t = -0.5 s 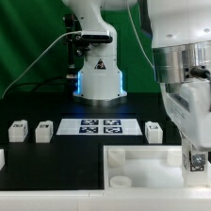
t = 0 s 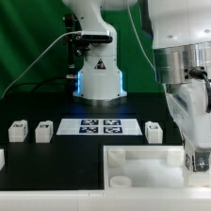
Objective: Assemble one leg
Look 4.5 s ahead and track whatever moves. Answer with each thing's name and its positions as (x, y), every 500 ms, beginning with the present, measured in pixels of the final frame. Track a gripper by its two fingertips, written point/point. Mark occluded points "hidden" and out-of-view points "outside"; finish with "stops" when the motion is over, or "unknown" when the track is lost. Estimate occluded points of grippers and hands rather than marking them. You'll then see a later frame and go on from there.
gripper: (191, 153)/(201, 166) (186, 154)/outside (176, 158)/outside (178, 159)/outside (186, 157)/(206, 159) (188, 155)/(202, 161) (197, 155)/(197, 162) (196, 152)/(196, 165) (195, 137)/outside (198, 132)/outside

